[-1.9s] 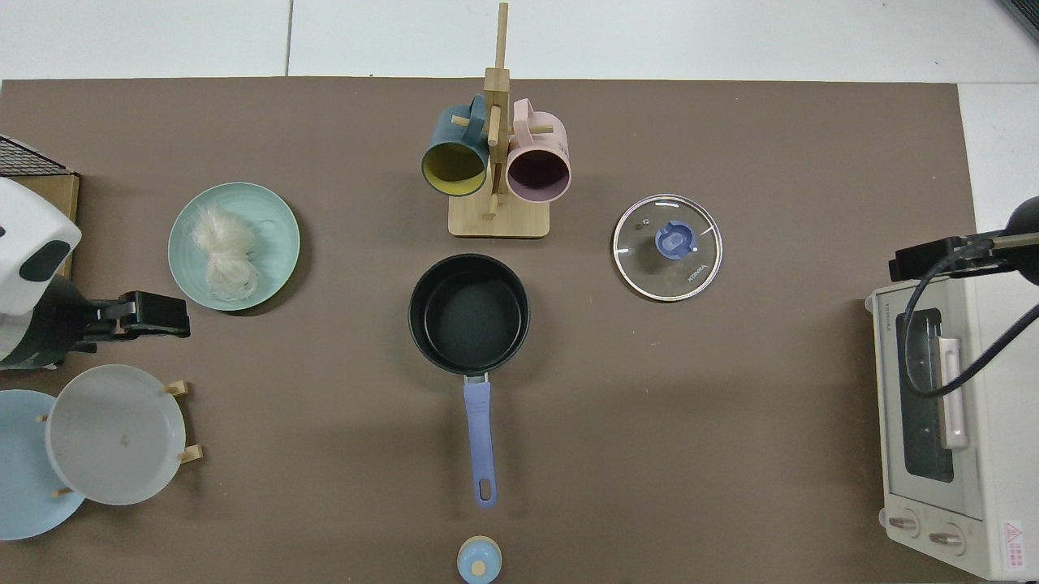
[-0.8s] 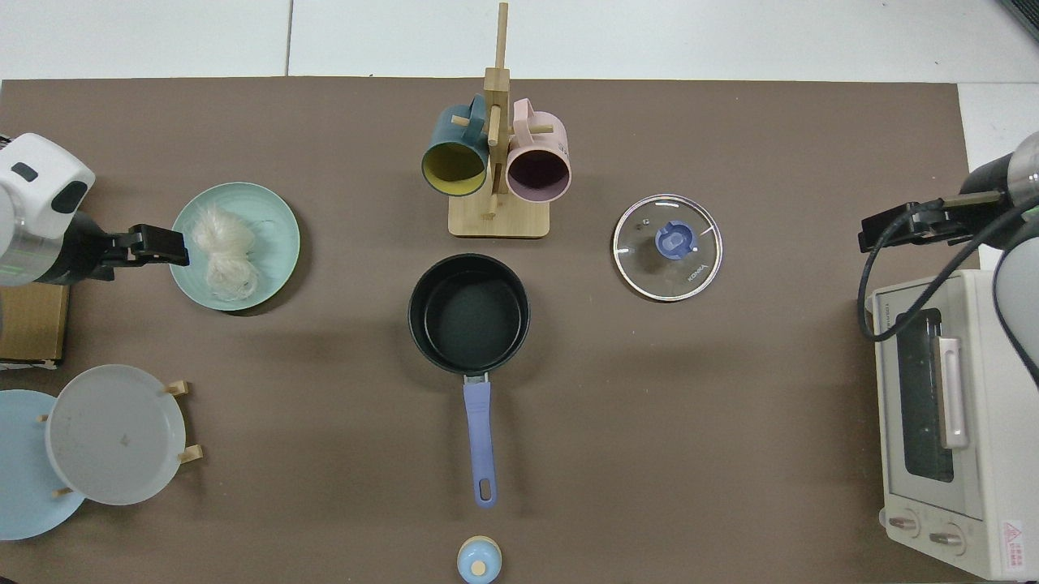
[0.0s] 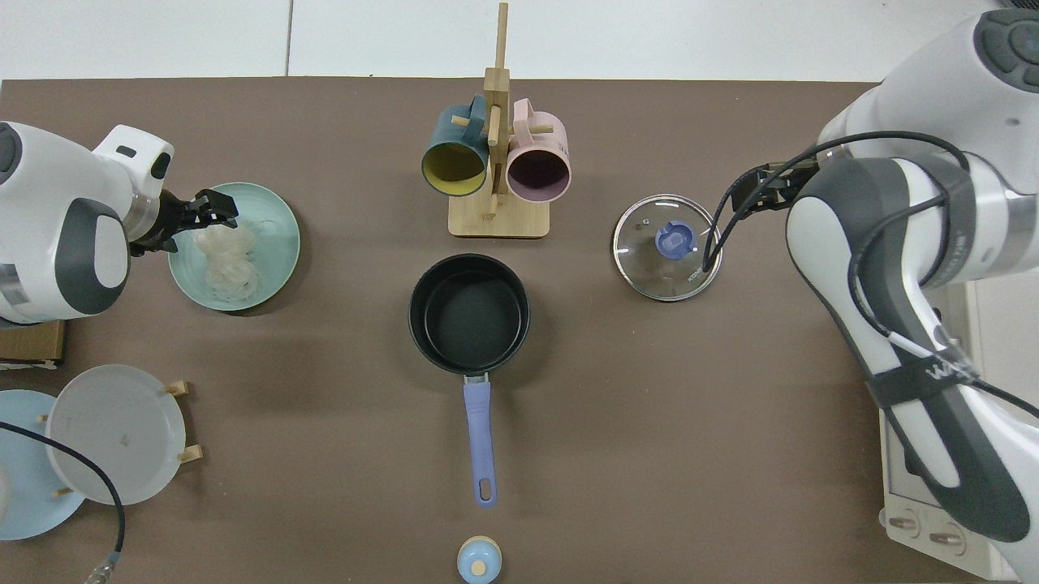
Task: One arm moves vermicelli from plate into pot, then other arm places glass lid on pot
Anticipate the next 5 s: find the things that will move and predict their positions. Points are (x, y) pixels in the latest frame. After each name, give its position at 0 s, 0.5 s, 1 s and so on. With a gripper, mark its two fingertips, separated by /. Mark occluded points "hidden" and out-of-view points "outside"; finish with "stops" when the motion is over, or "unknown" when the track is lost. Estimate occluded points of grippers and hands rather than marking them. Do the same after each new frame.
white vermicelli bundle: (227, 253) (230, 257) (231, 258) (240, 261) (345, 292) (441, 322) (473, 337) (476, 336) (472, 327) stops
robot's left gripper: (232, 223)/(176, 246) (249, 233)/(197, 260) (247, 239)/(221, 251) (242, 223)/(215, 236) (370, 263)/(342, 276) (460, 294)/(434, 305) (494, 312)/(469, 320) (489, 313)/(458, 323) (464, 289)/(404, 311) (288, 251)/(209, 271) (140, 294)/(53, 307)
robot's right gripper: (818, 211)/(747, 213) (760, 201)/(698, 202) (713, 206)/(656, 207) (696, 212)/(641, 218) (697, 226)/(643, 236) (703, 233)/(649, 247) (698, 239)/(645, 253) (680, 249)/(655, 256) (679, 248)/(654, 255) (694, 227)/(667, 235) (713, 249)/(682, 257)

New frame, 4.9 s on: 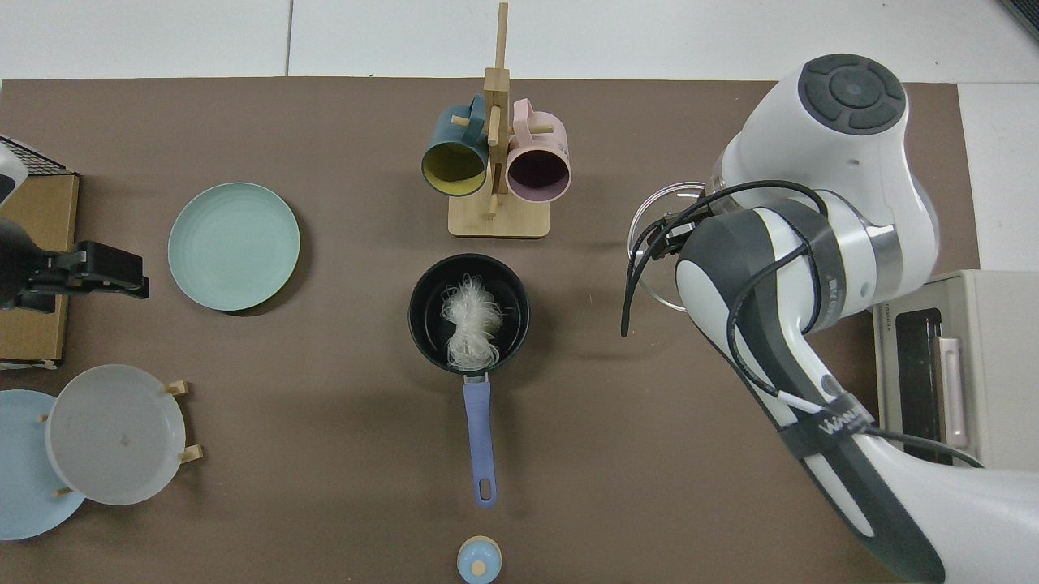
glass lid with blue knob: (692, 247) (612, 290) (507, 324) (475, 343) (471, 336) (467, 324) (466, 315) stops
robot's right gripper: (713, 244)/(683, 252) (636, 289)/(603, 293) (543, 336)/(510, 336) (497, 344)/(467, 343) (490, 337)/(461, 336) (486, 324)/(457, 323) (486, 311)/(457, 309) (483, 311)/(455, 309) (485, 313)/(456, 312) (485, 313)/(456, 312) (501, 311)/(439, 309)

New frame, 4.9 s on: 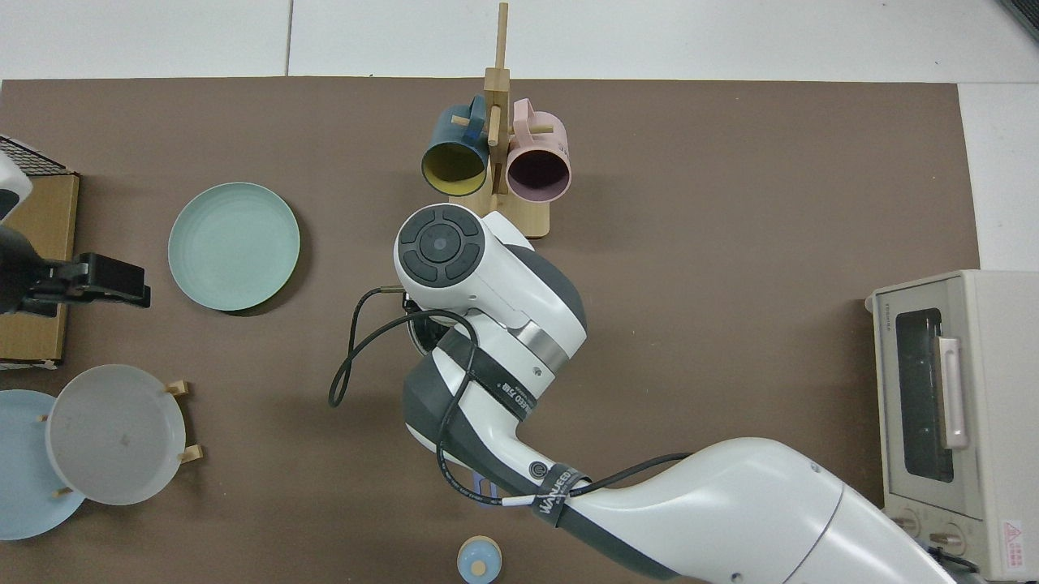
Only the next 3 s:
robot's right gripper: (497, 311)/(443, 309) (495, 320)/(431, 319) (525, 297)/(451, 301) (686, 229)/(606, 236) (877, 204)/(792, 214) (1018, 235)/(928, 235) outside/(958, 292)

